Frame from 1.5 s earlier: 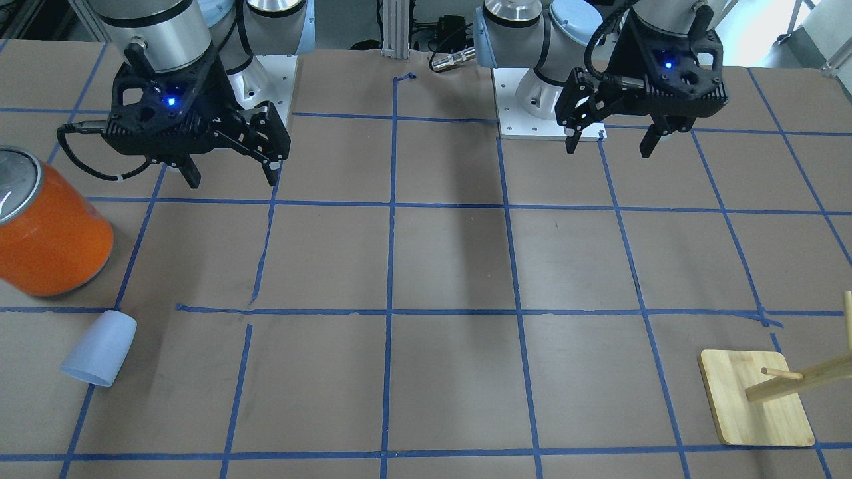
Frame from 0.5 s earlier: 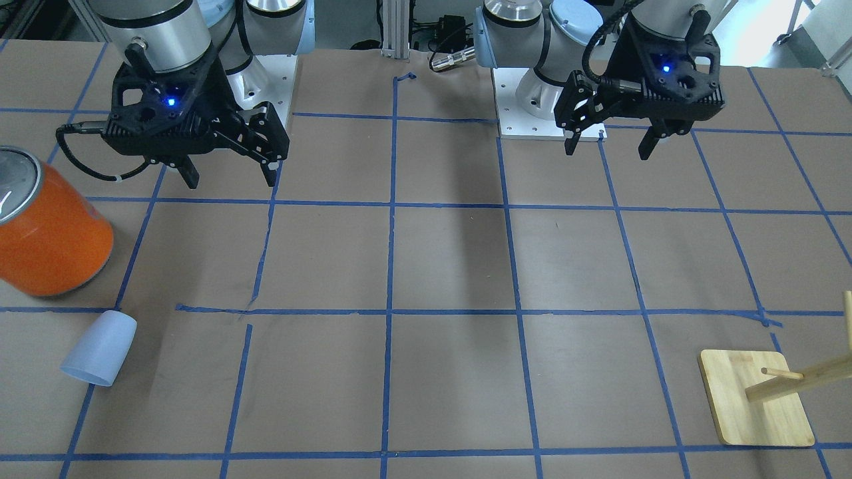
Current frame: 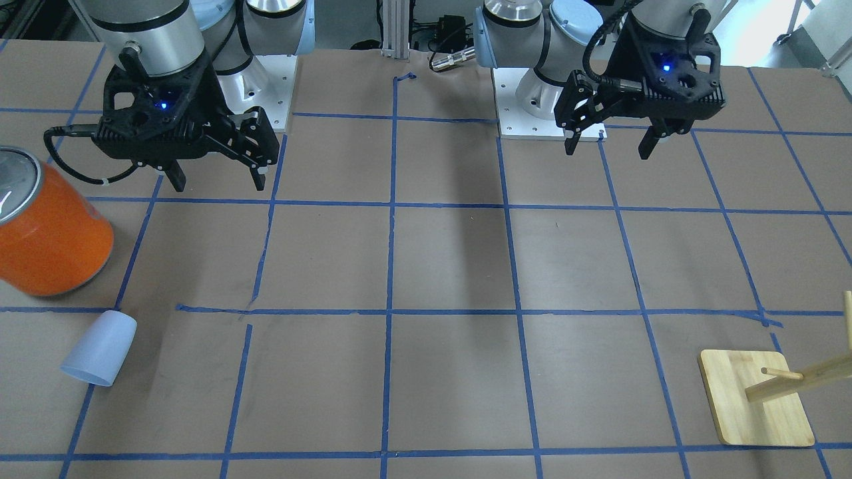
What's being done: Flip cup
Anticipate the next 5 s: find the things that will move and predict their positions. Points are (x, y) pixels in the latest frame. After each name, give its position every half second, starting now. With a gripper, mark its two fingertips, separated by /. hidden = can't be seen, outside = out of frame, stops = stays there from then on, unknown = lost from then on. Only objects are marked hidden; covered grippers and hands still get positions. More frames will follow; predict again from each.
light blue plastic cup: (100, 349) (100, 349) (100, 349) (100, 349) (100, 349) (143, 349) (211, 350) (280, 351) (345, 339) (388, 329) (412, 327)
robot's right gripper: (258, 186)/(186, 187) (205, 258)/(139, 254) (142, 308)/(84, 301) (129, 336)/(78, 333) (128, 347)/(78, 345) (126, 351)/(80, 349) (169, 346)/(121, 351) (284, 329)/(239, 352) (361, 314)/(338, 351) (396, 304)/(398, 341) (412, 308)/(420, 343)

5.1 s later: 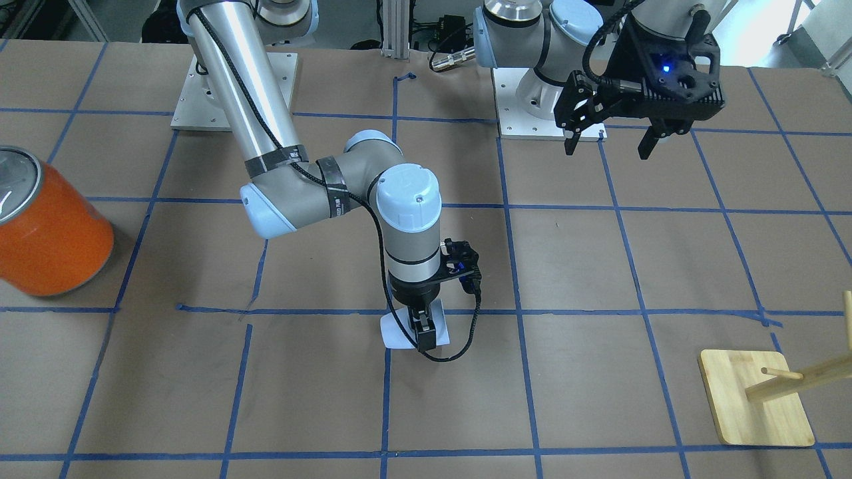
robot's left gripper: (638, 156)/(570, 152) (638, 156)/(570, 152) (638, 156)/(570, 152) (634, 156)/(567, 151) (621, 169)/(557, 161) (553, 251)/(503, 238) (496, 296)/(457, 284) (466, 316)/(434, 308) (445, 319)/(415, 317) (425, 318)/(407, 321) (413, 320)/(410, 321)
robot's right gripper: (413, 309)/(422, 344) (414, 307)/(423, 342) (411, 294)/(422, 335) (389, 231)/(395, 276) (333, 171)/(320, 216) (304, 147)/(252, 182) (300, 137)/(229, 152) (302, 141)/(230, 146) (251, 158)/(179, 157) (236, 158)/(165, 153) (239, 145)/(169, 140)

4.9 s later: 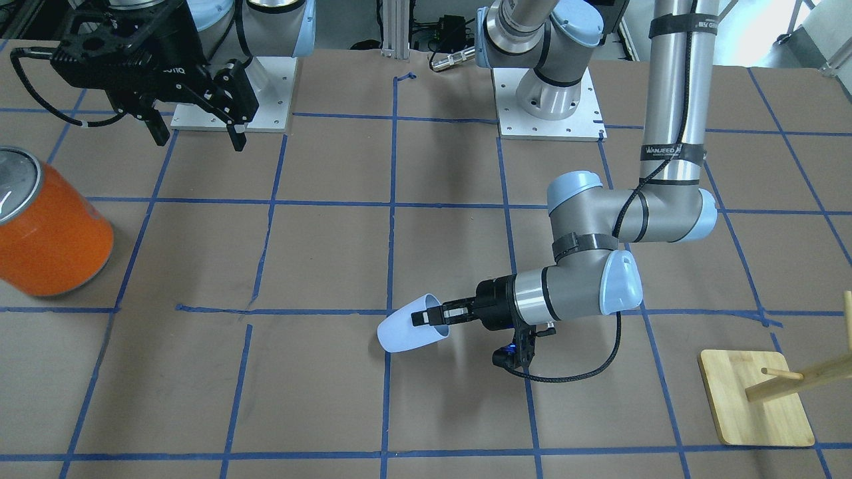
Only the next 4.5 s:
light blue plastic cup: (413, 325) (462, 346) (512, 366) (566, 385) (621, 395) stops
robot's left gripper: (412, 320)/(410, 320) (432, 340)/(430, 341) (492, 358)/(490, 359) (594, 371)/(591, 371) (609, 384)/(606, 383) (608, 385)/(595, 383) (638, 380)/(583, 370) (634, 306)/(568, 293) (616, 191)/(544, 180) (615, 165)/(544, 155)
robot's right gripper: (239, 146)/(169, 141) (238, 146)/(168, 141) (213, 151)/(143, 143) (208, 145)/(137, 140) (235, 142)/(162, 143) (242, 146)/(170, 147) (236, 156)/(162, 157) (233, 180)/(155, 182) (236, 179)/(160, 182) (239, 172)/(165, 173)

